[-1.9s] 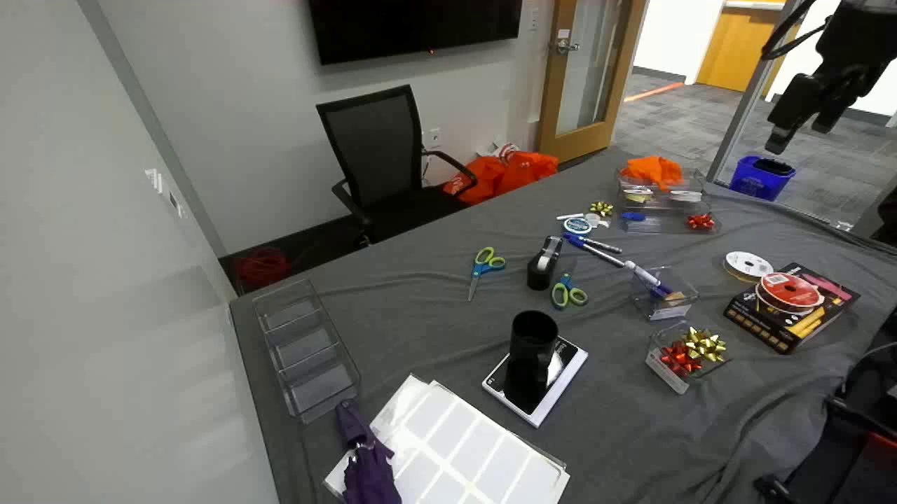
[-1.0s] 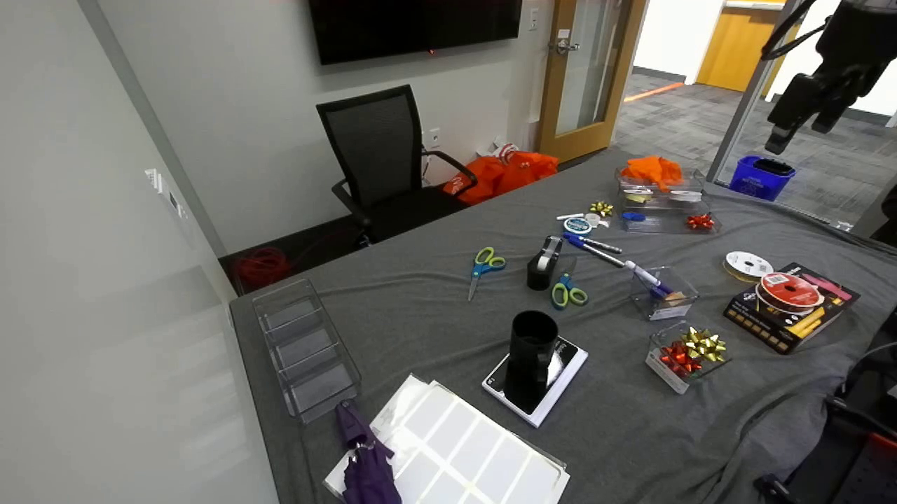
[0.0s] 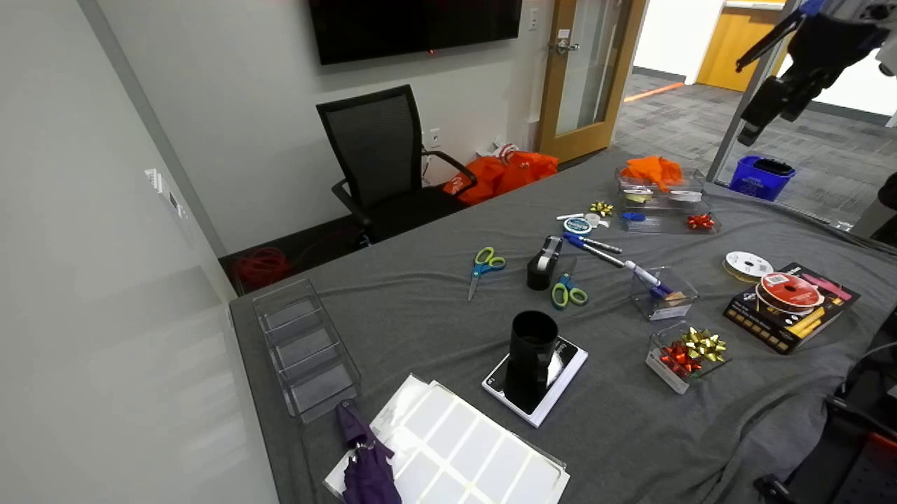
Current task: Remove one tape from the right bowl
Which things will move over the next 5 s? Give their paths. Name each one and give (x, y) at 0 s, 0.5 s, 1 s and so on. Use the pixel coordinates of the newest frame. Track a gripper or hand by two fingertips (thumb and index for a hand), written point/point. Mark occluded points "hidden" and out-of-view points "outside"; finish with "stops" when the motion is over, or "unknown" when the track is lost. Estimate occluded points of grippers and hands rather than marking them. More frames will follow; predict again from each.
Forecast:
human hand: outside outside outside outside (883, 162)/(894, 172) (872, 171)/(886, 184) (868, 179)/(883, 193) (873, 186)/(886, 200) (876, 193)/(889, 205) stops
gripper: (786, 115)/(748, 138) (741, 119)/(718, 148) (696, 132)/(688, 163) (690, 131)/(683, 162) (672, 155)/(666, 186) (655, 175)/(653, 204) (640, 171)/(643, 200) (639, 169)/(647, 196) (639, 175)/(650, 201) (637, 184)/(649, 209) (636, 189)/(643, 206)

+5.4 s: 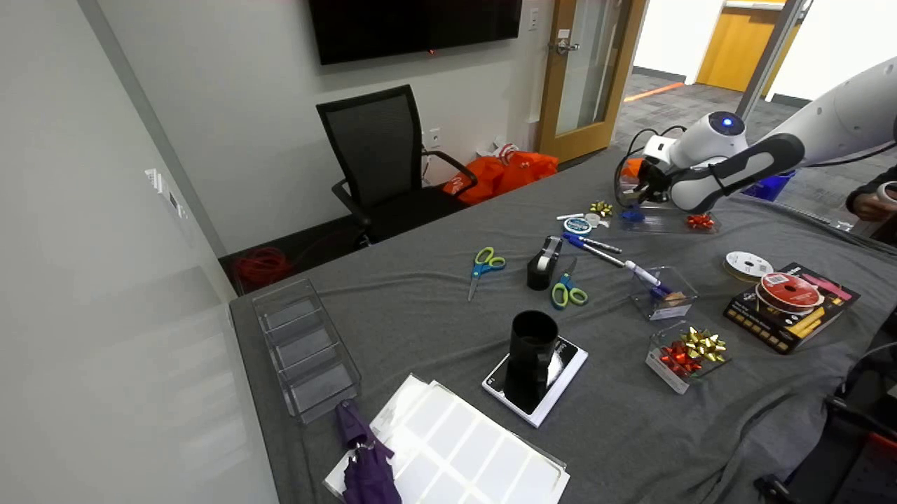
white spool of gold ribbon: (638, 193) (638, 193) (641, 194) (642, 191) (652, 195) (680, 211) (690, 221) (716, 273) (718, 281) (713, 278) (711, 276)
gripper: (637, 191)/(640, 198) (637, 191)/(637, 191) (631, 185)/(632, 185) (635, 171)/(635, 171) (651, 176)/(652, 177) (681, 194)/(681, 195) (695, 202)/(695, 202) (693, 213)/(693, 213) (698, 212)/(697, 215) (703, 204)/(704, 214) (706, 203)/(709, 216)

